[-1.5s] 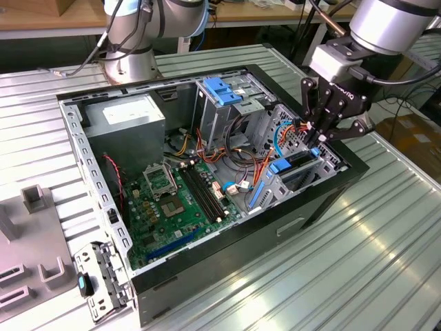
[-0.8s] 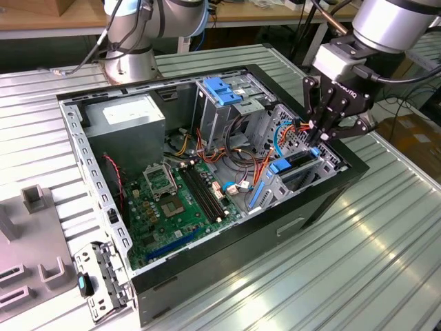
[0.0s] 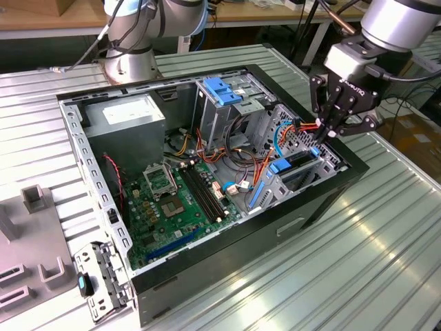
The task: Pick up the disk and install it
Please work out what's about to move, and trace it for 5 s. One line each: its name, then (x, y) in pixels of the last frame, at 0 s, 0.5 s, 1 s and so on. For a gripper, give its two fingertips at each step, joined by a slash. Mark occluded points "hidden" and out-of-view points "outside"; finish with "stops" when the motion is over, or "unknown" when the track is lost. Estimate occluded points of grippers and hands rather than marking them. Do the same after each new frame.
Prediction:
gripper: (320, 137)/(323, 140) (321, 137)/(324, 139) (321, 134)/(324, 137) (319, 130)/(323, 133) (319, 127)/(322, 129) (319, 123)/(323, 126) (317, 120)/(324, 125) (316, 118)/(326, 125) (316, 118)/(326, 125) stops

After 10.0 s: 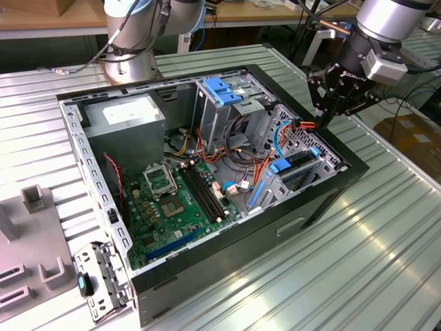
multicolored SATA power cable: (305, 126) (304, 126) (303, 127) (302, 127) (301, 128) (301, 128) (300, 128) (299, 128) stops
gripper: (319, 123)/(322, 124) (319, 123)/(322, 124) (317, 124)/(321, 125) (313, 125)/(317, 126) (313, 125)/(317, 127) (312, 126)/(316, 127) (312, 126)/(316, 128) (312, 127)/(315, 128) (311, 127)/(314, 129) stops

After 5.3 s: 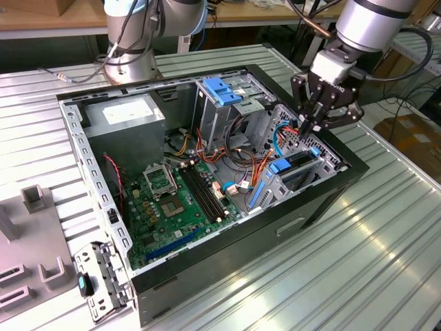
gripper: (304, 132)/(308, 134) (304, 133)/(307, 135) (303, 134)/(306, 136) (304, 134)/(306, 137) (304, 134)/(307, 136) (304, 136)/(306, 138) (305, 138)/(308, 140) (308, 141)/(311, 144) (307, 143)/(309, 145) stops

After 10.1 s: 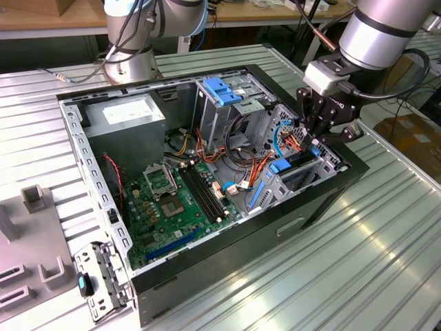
gripper: (306, 145)/(310, 149) (308, 147)/(308, 147) (308, 147)/(308, 147) (308, 147)/(308, 147) (307, 147)/(308, 147) (305, 148)/(306, 148) (305, 148)/(305, 148) (305, 147)/(305, 147) (308, 142)/(308, 142) (313, 135)/(313, 135) (310, 135)/(311, 135)

